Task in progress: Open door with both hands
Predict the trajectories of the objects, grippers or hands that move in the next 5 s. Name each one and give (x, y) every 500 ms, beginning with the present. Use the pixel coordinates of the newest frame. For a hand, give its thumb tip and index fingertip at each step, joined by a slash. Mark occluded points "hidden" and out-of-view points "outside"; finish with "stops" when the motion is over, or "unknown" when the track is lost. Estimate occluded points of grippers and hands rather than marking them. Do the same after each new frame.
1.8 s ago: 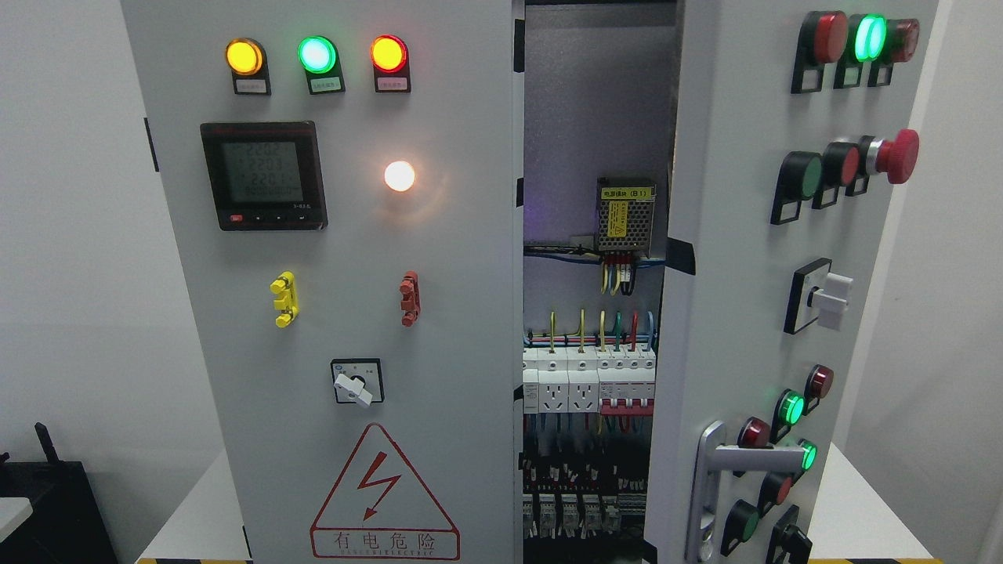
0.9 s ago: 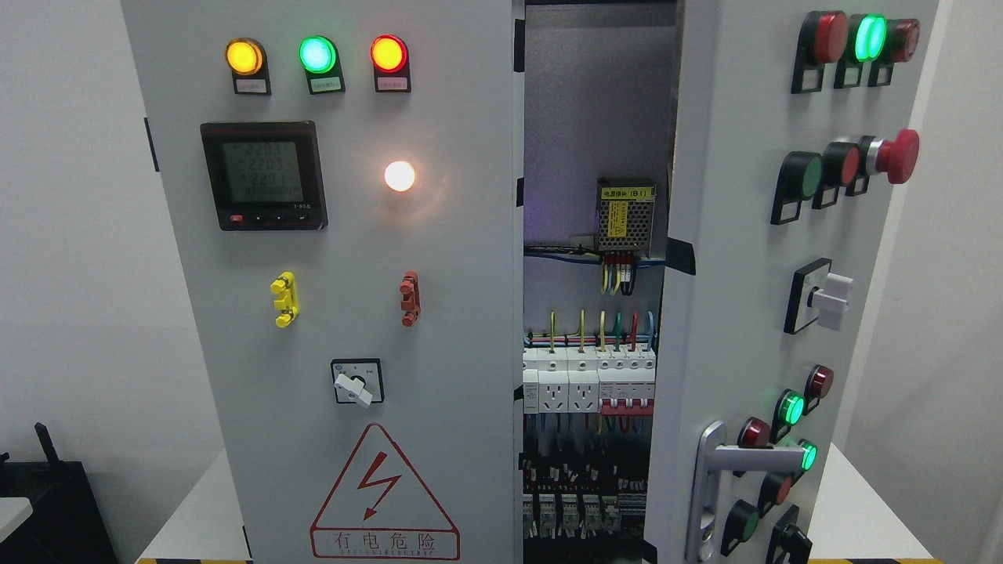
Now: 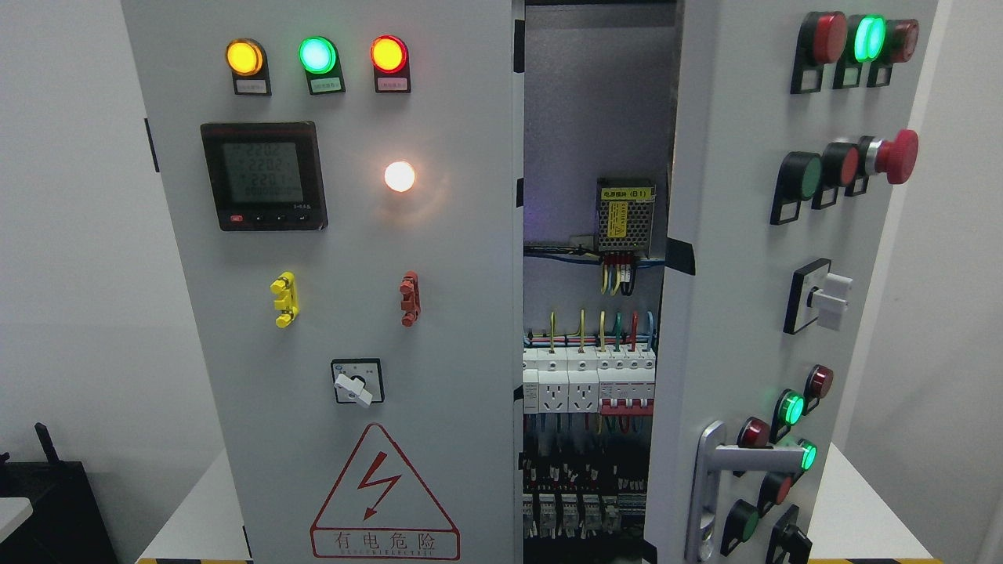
left robot hand: outside outside outside outside outside outside (119, 465)/(260, 462) (142, 371)/(300, 379) (214, 324)/(355, 348) (269, 292)/(401, 329) (310, 265)/(438, 312)

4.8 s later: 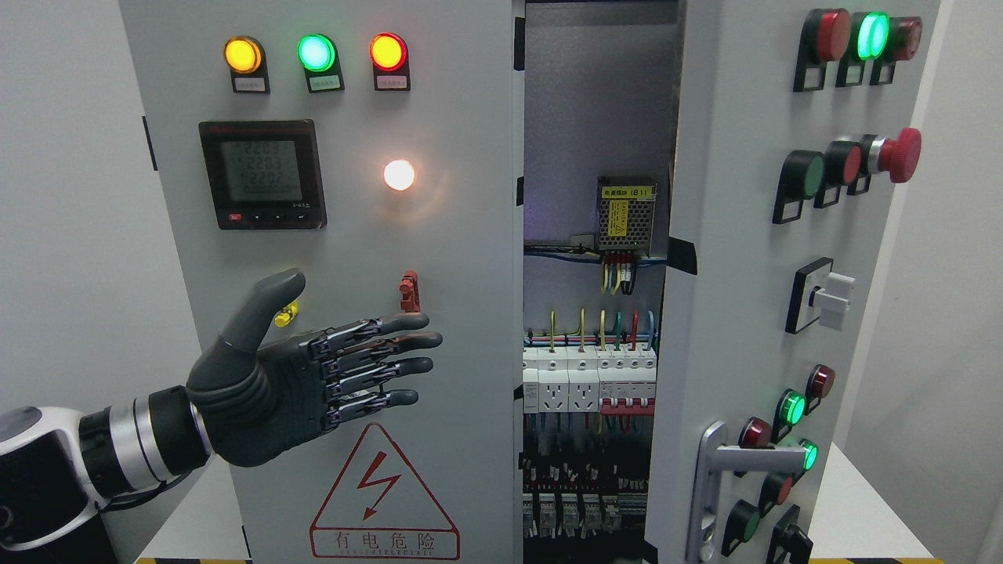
grey cabinet door with push buttons and lever handle: (777, 269) (777, 269) (777, 269) (777, 269) (777, 269) (777, 269) (777, 269) (797, 271) (826, 273) (892, 279) (919, 297)
left robot hand: (299, 276)/(426, 320) (328, 248)/(456, 301) (367, 207)/(500, 277) (440, 202)/(563, 276) (508, 196)/(627, 276) (559, 182)/(681, 267) (596, 172)/(712, 262) (637, 163)/(755, 255) (684, 172)/(802, 265) (761, 182)/(878, 276) (854, 198)/(976, 299)

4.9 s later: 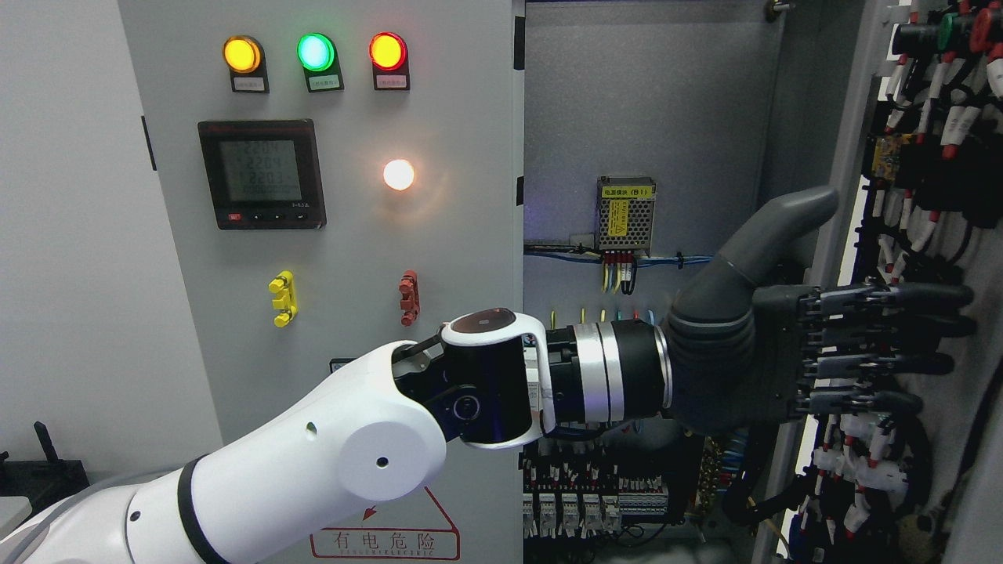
grey cabinet door with push buttons and lever handle: (917, 295) (931, 307) (935, 313) stops
left robot hand: (834, 196)/(970, 295) (942, 210)/(1001, 321) (985, 224)/(1001, 336) (1001, 225)/(1001, 332) (1001, 216)/(1001, 317) (1001, 223)/(1001, 322) (977, 225)/(1001, 321) (856, 227)/(949, 310) (655, 296)/(759, 360) (482, 403)/(573, 452) (368, 489)/(448, 531)

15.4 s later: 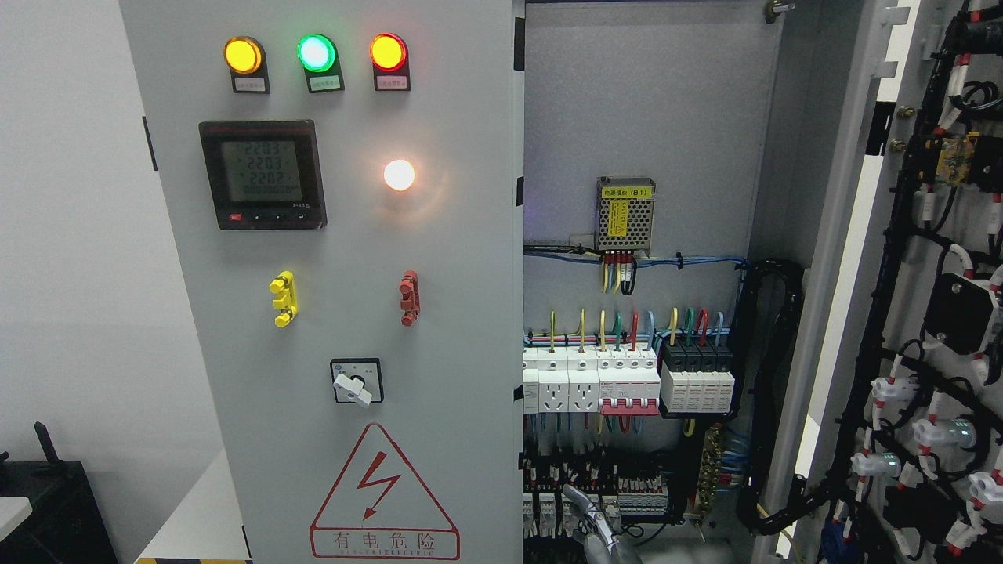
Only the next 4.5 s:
right robot hand: (591, 539)/(566, 489) (587, 509)/(562, 467) (583, 483)/(557, 449) (577, 467)/(550, 437) (568, 460)/(540, 433) (562, 454)/(534, 427) (556, 448)/(529, 423) (551, 442)/(524, 420) (547, 438)/(520, 418) (544, 435)/(517, 416)

